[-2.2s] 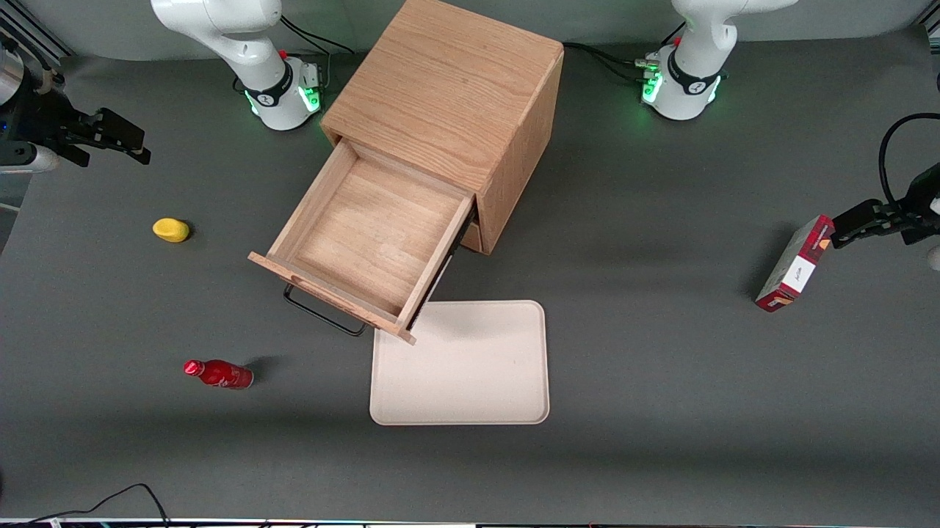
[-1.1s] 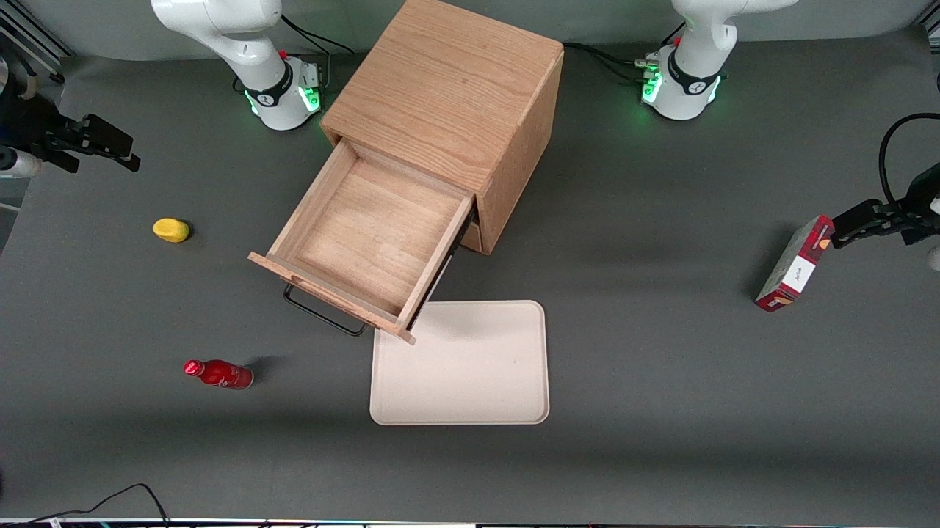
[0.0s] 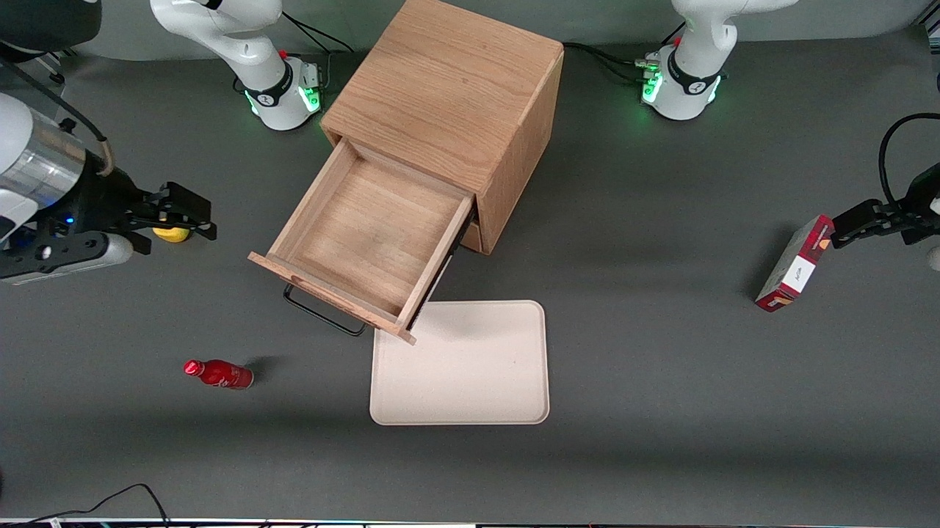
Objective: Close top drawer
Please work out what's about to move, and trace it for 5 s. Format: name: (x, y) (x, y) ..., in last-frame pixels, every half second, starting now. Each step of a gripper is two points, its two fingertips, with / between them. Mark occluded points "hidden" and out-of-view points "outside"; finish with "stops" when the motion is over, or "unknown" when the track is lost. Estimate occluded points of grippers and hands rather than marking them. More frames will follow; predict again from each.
gripper: (153, 247)/(213, 234) (169, 239)/(228, 219) (185, 266)/(233, 223) (194, 282)/(238, 234) (197, 291)/(237, 240) (249, 328)/(281, 285) (273, 329)/(301, 290) (281, 335)/(311, 300) (287, 338)/(317, 304) (296, 340)/(325, 308) (303, 335)/(332, 304)

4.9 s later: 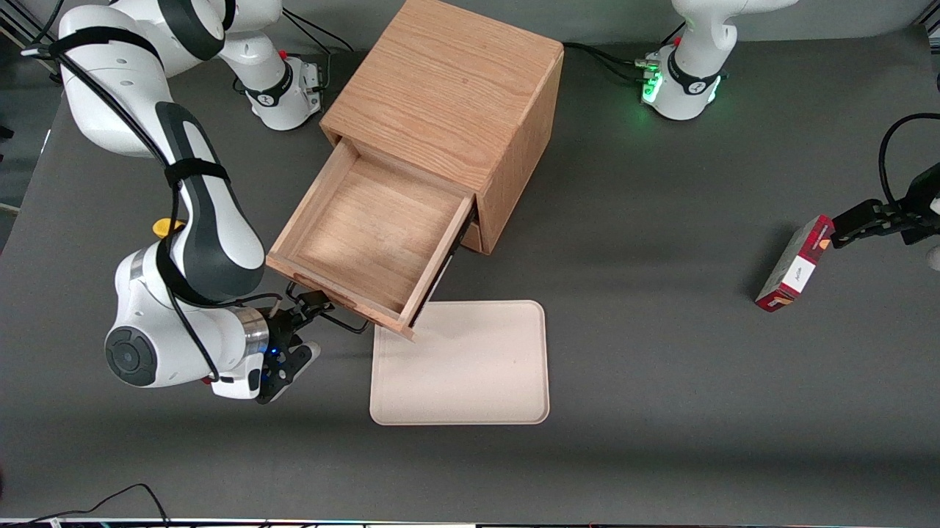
wooden top drawer: (370, 239) (376, 228) (382, 217) (389, 206) (395, 194) (405, 179) (414, 163) (424, 146) (430, 135) stops
gripper: (300, 338)/(330, 306) (300, 326)/(330, 295) (303, 305)/(332, 273) (310, 293)/(339, 263) (321, 277)/(351, 250) (334, 262)/(366, 235) (339, 240)/(371, 214) (355, 218)/(387, 194) (362, 207)/(395, 183) (368, 203)/(402, 181) (348, 205)/(387, 175)

